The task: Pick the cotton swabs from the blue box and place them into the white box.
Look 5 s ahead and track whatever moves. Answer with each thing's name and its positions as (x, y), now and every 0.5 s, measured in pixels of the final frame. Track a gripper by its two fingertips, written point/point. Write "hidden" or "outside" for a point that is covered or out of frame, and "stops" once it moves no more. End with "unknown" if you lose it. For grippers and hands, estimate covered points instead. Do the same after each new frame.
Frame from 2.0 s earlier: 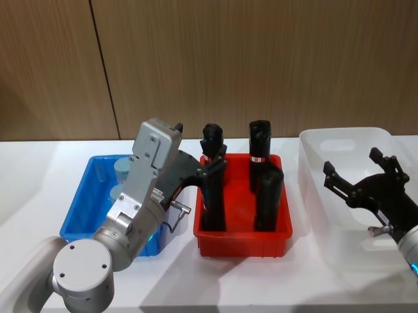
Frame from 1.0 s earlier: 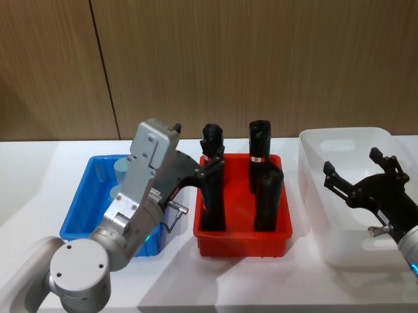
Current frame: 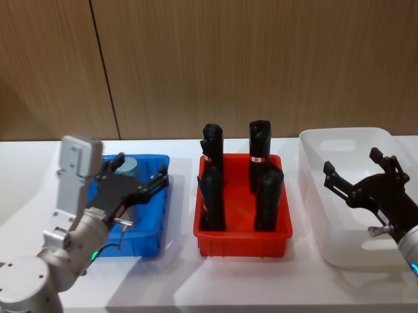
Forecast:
cotton swab jar with blue lid: (125, 205) (125, 205) (125, 205) (125, 205) (125, 205) (125, 205) (126, 206) (128, 206) (128, 202) (129, 187) (135, 171)
robot's left gripper: (120, 158)/(160, 170) (90, 178)/(130, 183) (85, 187)/(124, 192) (93, 192)/(131, 197) (96, 198)/(133, 201) (98, 198)/(134, 200) (108, 196)/(142, 198) (116, 197)/(143, 199) (116, 196)/(139, 198) (115, 178)/(138, 183) (120, 160)/(145, 167)

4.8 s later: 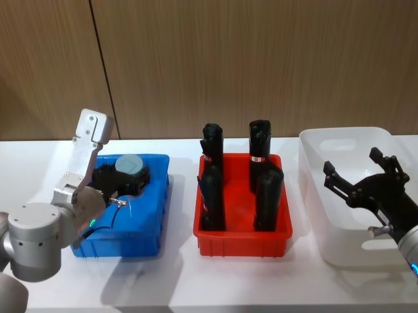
cotton swab jar with blue lid: (131, 175) (140, 165) (154, 159) (178, 163) (202, 174) (214, 183) (215, 185) stops
robot's left gripper: (118, 166)/(143, 172) (124, 153)/(149, 161) (142, 147)/(165, 157) (167, 148)/(187, 160) (196, 157)/(211, 172) (209, 166)/(222, 182) stops
robot's right gripper: (328, 166)/(372, 153) (328, 166)/(372, 153) (328, 166)/(372, 153) (328, 166)/(372, 153) (328, 166)/(372, 153) (328, 166)/(372, 153) (327, 167)/(371, 153) (317, 167)/(358, 151) (294, 177)/(329, 154) (277, 189)/(305, 160) (259, 204)/(282, 173)

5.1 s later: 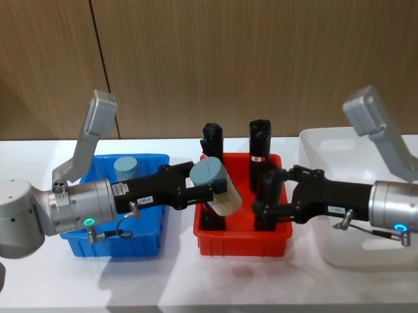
cotton swab jar with blue lid: (216, 186) (216, 186) (216, 186) (216, 186) (216, 186) (215, 185) (219, 182) (237, 175) (273, 158) (316, 137) (348, 138)
robot's right gripper: (255, 206)/(277, 175) (236, 213)/(255, 181) (223, 212)/(243, 181) (215, 212)/(234, 182) (212, 210)/(228, 184) (211, 207)/(224, 186) (213, 205)/(226, 184) (230, 198)/(244, 178) (264, 177)/(280, 160) (308, 155)/(327, 141) (340, 155)/(361, 143)

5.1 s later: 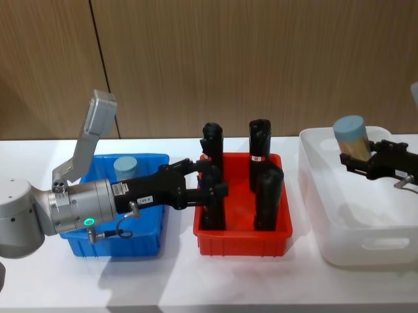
cotton swab jar with blue lid: (353, 140) (360, 156) (349, 195) (347, 202) stops
robot's left gripper: (207, 165)/(225, 189) (207, 165)/(225, 189) (207, 165)/(225, 189) (207, 165)/(225, 189) (207, 165)/(228, 189) (204, 162)/(232, 186) (200, 155)/(231, 179) (193, 145)/(228, 169) (184, 133)/(223, 156) (179, 128)/(220, 149) (178, 128)/(220, 149)
robot's right gripper: (344, 158)/(365, 146) (352, 174)/(372, 162) (349, 183)/(378, 165) (349, 185)/(378, 166) (341, 185)/(371, 166) (327, 181)/(361, 162) (322, 175)/(361, 158) (327, 167)/(371, 153) stops

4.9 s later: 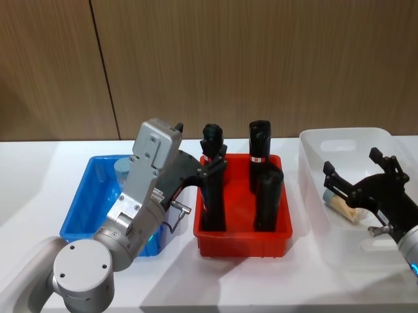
black roll of trash bags: (268, 198) (268, 198) (268, 198) (268, 198) (268, 198) (268, 198) (268, 198) (271, 193) (285, 165) (299, 138) (324, 111)
robot's right gripper: (328, 167)/(372, 153) (316, 173)/(358, 157) (290, 186)/(327, 167) (272, 190)/(305, 170) (264, 190)/(296, 171) (256, 193)/(286, 174) (254, 189)/(277, 176) (258, 183)/(273, 173) (266, 164)/(282, 155) (288, 127)/(306, 118) (319, 88)/(339, 79)

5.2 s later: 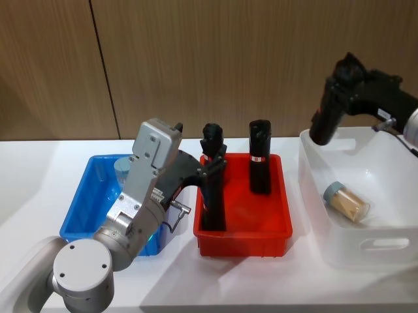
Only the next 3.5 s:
cotton swab jar with blue lid: (347, 202) (347, 202) (347, 202) (353, 196) (357, 192) (356, 193) stops
black roll of trash bags: (336, 100) (354, 115) (361, 136) (343, 187) (333, 208) stops
robot's right gripper: (331, 82)/(352, 73) (347, 98)/(368, 89) (353, 119)/(373, 111) (351, 132)/(387, 118) (351, 135)/(389, 121) (349, 137)/(388, 123) (340, 148)/(380, 133) (331, 160)/(373, 146)

